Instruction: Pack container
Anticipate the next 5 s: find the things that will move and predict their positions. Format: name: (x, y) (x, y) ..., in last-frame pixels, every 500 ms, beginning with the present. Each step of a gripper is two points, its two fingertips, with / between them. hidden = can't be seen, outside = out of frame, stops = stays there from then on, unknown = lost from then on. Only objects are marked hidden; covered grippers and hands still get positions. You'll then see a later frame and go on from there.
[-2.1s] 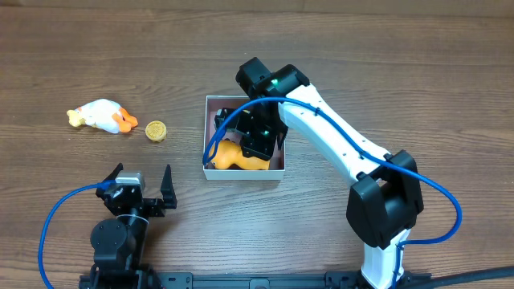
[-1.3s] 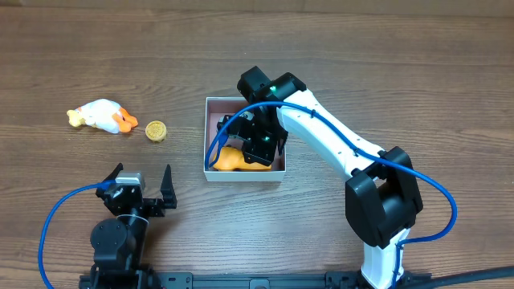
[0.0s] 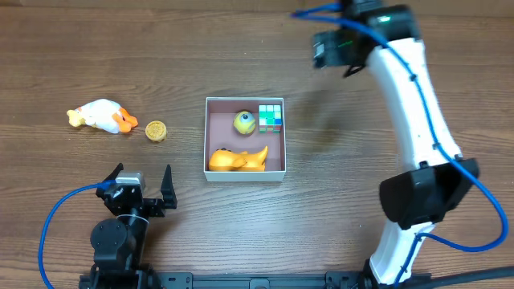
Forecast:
robot's left gripper: (124, 165)/(168, 167) (125, 166)/(167, 166) (103, 157)/(149, 145) (130, 140)/(171, 132) (127, 115)/(167, 113) (139, 123)/(177, 123) (141, 124)/(177, 124) (142, 123)/(175, 124) (143, 135)/(174, 135) (147, 129)/(172, 129) (150, 131)/(169, 130)
robot's right gripper: (325, 55)/(367, 55) (350, 45)/(388, 61) stops

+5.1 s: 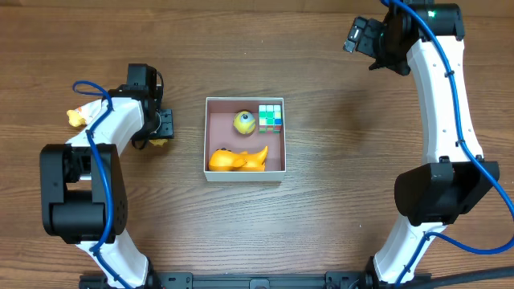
white box with pink interior: (246, 139) (246, 139) (246, 139) (246, 139) (245, 139) (245, 139) (235, 134) stops
yellow patterned ball: (244, 122) (244, 122) (244, 122) (244, 122) (244, 122) (244, 122) hidden hidden hidden hidden (221, 113)
small puzzle cube: (270, 118) (270, 118) (270, 118) (270, 118) (269, 118) (269, 117) (254, 109) (251, 108) hidden hidden hidden
small yellow disc: (158, 135) (150, 107) (196, 99) (224, 99) (223, 112) (222, 125) (214, 129) (209, 131) hidden hidden (207, 130)
robot's left gripper: (150, 133)/(168, 132) (142, 103)/(162, 101) (182, 73)/(202, 76) (217, 91)/(235, 98) (216, 106)/(233, 113) (215, 118)/(231, 124) (206, 116)/(237, 127) (203, 114)/(237, 127) (215, 102)/(247, 114) (240, 133)/(250, 137) (247, 146)/(255, 150)

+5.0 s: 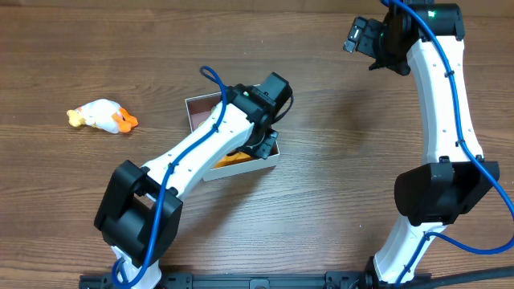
orange animal toy: (230, 154) (230, 154) (229, 158) (228, 161) stops
yellow patterned ball: (221, 113) (221, 113) (225, 117) (228, 120) stops
white plush duck: (103, 116) (103, 116) (103, 116) (103, 116) (103, 116) (103, 116) (103, 116) (103, 116) (103, 116) (107, 115) (112, 111)
robot's left gripper: (247, 146)/(255, 150) (255, 152)/(262, 155) (251, 161)/(257, 164) (248, 166)/(254, 169) (244, 171)/(249, 174) (248, 131)/(265, 140) (138, 89)/(161, 84) (107, 133)/(131, 121) (100, 124)/(124, 115) (86, 125)/(108, 117) (103, 122)/(124, 115)

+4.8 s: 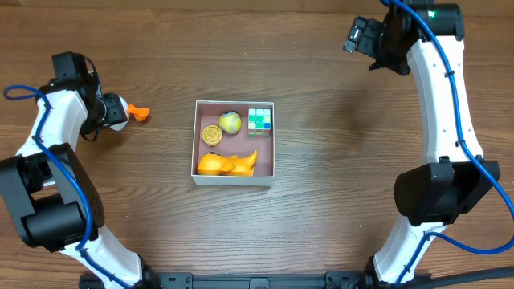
white plush duck: (112, 112) (111, 109) (126, 95) (142, 82) (160, 75) (187, 95) (214, 116) (236, 132) (241, 133) (233, 132) (232, 137)
robot's left gripper: (101, 124)/(123, 116) (114, 119)/(114, 119) (128, 125)/(128, 125) (133, 85)/(134, 85) (171, 88)/(171, 88) (206, 108)/(206, 108) (207, 109)/(207, 110) (223, 133)/(223, 133) (222, 123)/(222, 123) (219, 127)/(219, 127) (209, 131)/(209, 131)

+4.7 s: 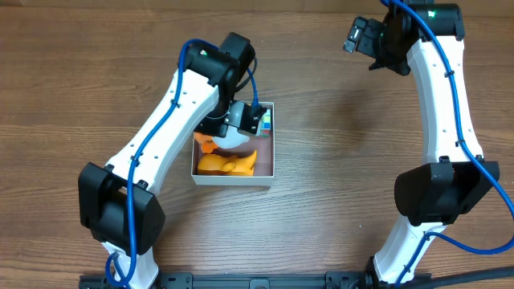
white plush duck: (229, 134) (234, 139) (237, 144) stops
robot's left gripper: (213, 126)/(213, 126) (209, 137)/(209, 137) (220, 117)/(209, 153) (223, 65)/(235, 105) (154, 80)/(197, 75) (117, 102)/(157, 84) (115, 106)/(155, 88) (70, 61)/(120, 45) (109, 141)/(150, 133) (118, 165)/(158, 158) (119, 170)/(160, 166)

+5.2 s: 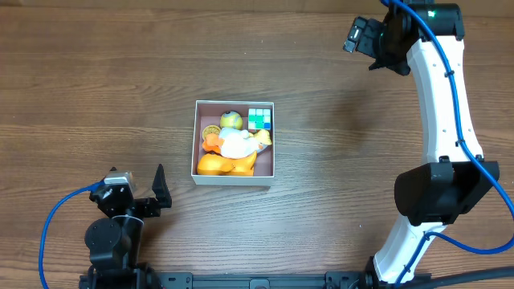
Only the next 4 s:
robot's right gripper: (350, 45)/(387, 61) (350, 45)/(387, 61) (350, 45)/(387, 61) (353, 46)/(392, 62) (412, 82)/(458, 99) (375, 156)/(415, 164) (359, 170)/(396, 177) (351, 184)/(388, 190) (351, 184)/(389, 189)

